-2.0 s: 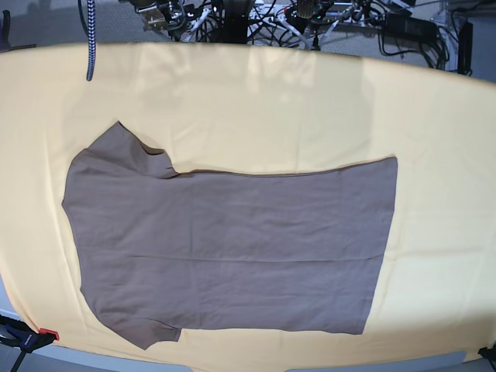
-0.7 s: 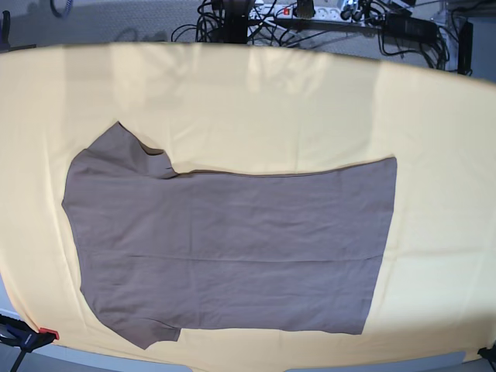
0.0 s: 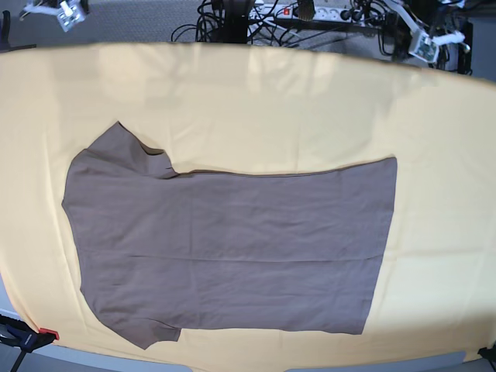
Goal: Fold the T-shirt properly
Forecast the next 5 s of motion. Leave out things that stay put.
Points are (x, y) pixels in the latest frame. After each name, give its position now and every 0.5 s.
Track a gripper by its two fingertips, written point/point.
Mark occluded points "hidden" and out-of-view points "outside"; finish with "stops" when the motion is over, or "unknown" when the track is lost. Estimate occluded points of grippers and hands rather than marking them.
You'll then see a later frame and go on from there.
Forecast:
grey-brown T-shirt: (220, 245) (220, 245) (220, 245) (220, 245) (220, 246) (220, 246) (219, 246) (217, 230) (214, 202) (211, 180) (211, 178)
robot's left gripper: (399, 62)/(399, 62) (400, 114)/(400, 114) (415, 169)/(401, 148) (391, 181)/(385, 157) (386, 191)/(385, 188) (384, 190)/(383, 188) (385, 195)/(384, 192) (383, 169)/(383, 166) (387, 120)/(387, 117) (398, 113)/(398, 111) (384, 115)/(385, 112)
robot's right gripper: (80, 20)/(79, 21) (68, 106)/(67, 107) (113, 124)/(111, 126) (115, 119)/(94, 135) (102, 133)/(84, 148) (126, 128)/(105, 149) (97, 149)/(95, 151) (101, 110)/(100, 112) (101, 68)/(99, 70) (96, 44)/(95, 46) (103, 85)/(101, 87)

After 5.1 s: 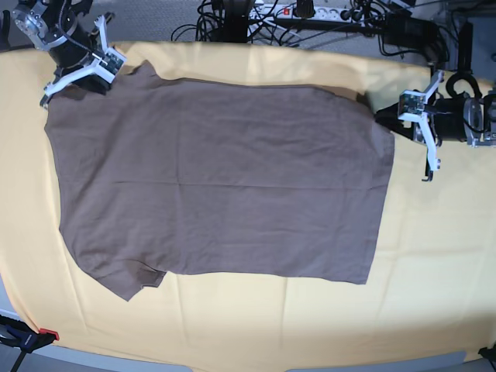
grey-brown T-shirt: (211, 178) (211, 191) (213, 199) (212, 203) stops
robot's left gripper: (379, 120)/(379, 118) (376, 165)/(375, 163) (380, 191)/(379, 189) (379, 194)/(378, 192) (378, 194)/(377, 192) (398, 210)/(388, 182) (394, 169)/(392, 139) (395, 170)/(392, 140) (395, 163)/(394, 146) (393, 171)/(391, 140) (383, 169)/(381, 139)
robot's right gripper: (108, 91)/(106, 94) (104, 146)/(103, 148) (94, 169)/(92, 171) (91, 176)/(89, 178) (91, 179)/(90, 181) (111, 147)/(96, 169) (87, 113)/(75, 134) (67, 132)/(63, 137) (65, 132)/(64, 135) (71, 129)/(65, 137) (71, 129)/(65, 137)

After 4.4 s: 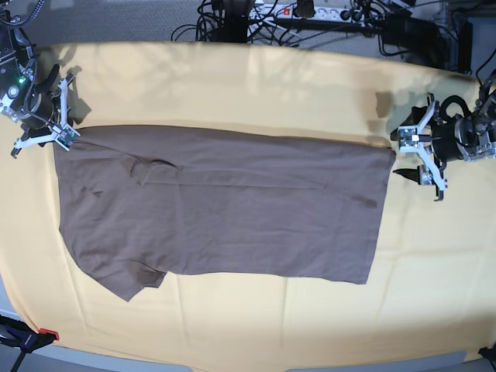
grey-brown T-shirt: (214, 204) (214, 204) (214, 204) (212, 205) (214, 202) (215, 191) (215, 174) (215, 157) (216, 155) stops
robot's left gripper: (395, 171)/(394, 140) (382, 169)/(379, 139) (378, 171)/(374, 142) (367, 160)/(367, 157) (379, 158)/(379, 155) (388, 143)/(388, 141) (389, 128)/(390, 126) (386, 96)/(387, 93) (391, 129)/(393, 111) (429, 239)/(418, 227) (400, 227)/(389, 221)
robot's right gripper: (71, 129)/(65, 137) (71, 130)/(65, 137) (71, 130)/(65, 137) (71, 129)/(65, 137) (65, 130)/(63, 132) (59, 127)/(57, 130) (59, 98)/(57, 101) (54, 84)/(53, 87) (58, 79)/(46, 102) (43, 132)/(26, 153) (47, 133)/(30, 155)

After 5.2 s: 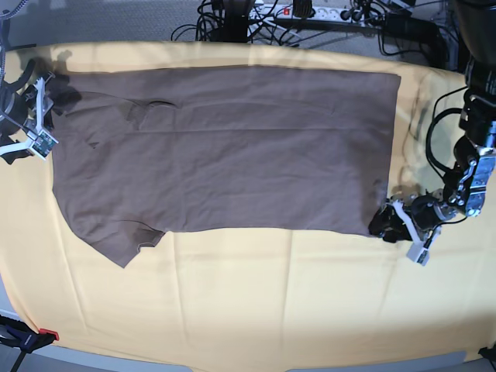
grey-brown T-shirt: (215, 151) (215, 151) (215, 151) (215, 151) (215, 151) (215, 151) (218, 177) (219, 184) (219, 181) (218, 176) (217, 169)
robot's left gripper: (381, 233)/(368, 226) (360, 226)/(351, 222) (355, 224)/(355, 224) (354, 223)/(353, 223) (353, 223)/(352, 223) (355, 230)/(354, 229) (362, 271)/(361, 271) (358, 265)/(357, 264) (360, 260)/(359, 260) (371, 254)/(370, 254) (367, 235)/(366, 235)
robot's right gripper: (52, 131)/(35, 152) (56, 136)/(38, 157) (58, 197)/(35, 208) (68, 243)/(51, 240) (96, 243)/(81, 239) (84, 243)/(82, 242) (74, 270)/(71, 269) (88, 254)/(85, 254) (70, 248)/(68, 248) (76, 244)/(74, 244) (83, 235)/(81, 235)

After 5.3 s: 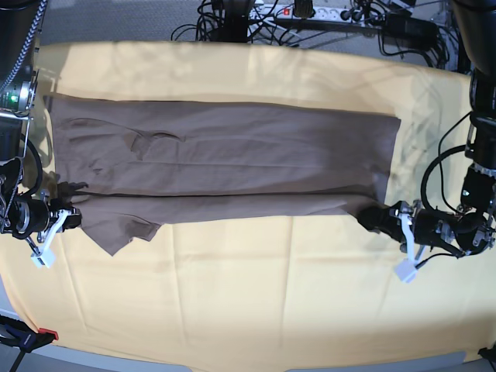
grey-brown T-shirt: (215, 163) (214, 160) (213, 160) (213, 158) (212, 155) (213, 154) (214, 154) stops
robot's left gripper: (359, 218)/(358, 217) (371, 208)/(371, 208) (367, 195)/(366, 195) (374, 174)/(373, 173) (363, 158)/(359, 151) (362, 167)/(355, 155) stops
robot's right gripper: (82, 229)/(80, 229) (78, 230)/(75, 230) (75, 241)/(73, 241) (76, 229)/(73, 229) (81, 226)/(71, 227) (108, 244)/(91, 244) (109, 231)/(104, 232) (118, 234)/(117, 234) (88, 244)/(88, 244) (94, 194)/(93, 195) (81, 168)/(80, 168)

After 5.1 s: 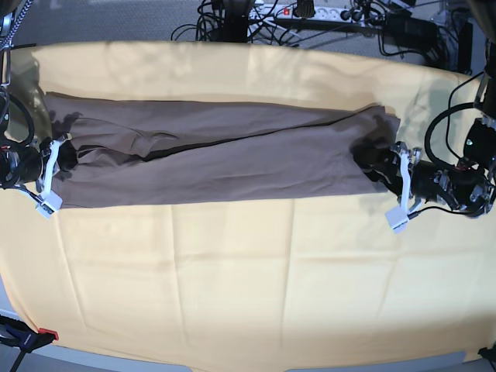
grey-brown T-shirt: (216, 152) (216, 152) (216, 152) (218, 154) (217, 157) (210, 157) (204, 158) (189, 158) (171, 159) (167, 158) (166, 158)
robot's left gripper: (363, 169)/(356, 157) (367, 173)/(359, 161) (411, 222)/(401, 213) (438, 179)/(426, 176) (394, 166)/(381, 164) (362, 153)/(360, 152) (354, 172)/(353, 171) (290, 177)/(289, 176) (247, 186)/(246, 186) (213, 171)/(205, 163) (214, 179)/(207, 172)
robot's right gripper: (80, 167)/(79, 168) (74, 167)/(62, 179) (91, 184)/(91, 185) (102, 158)/(101, 158) stops

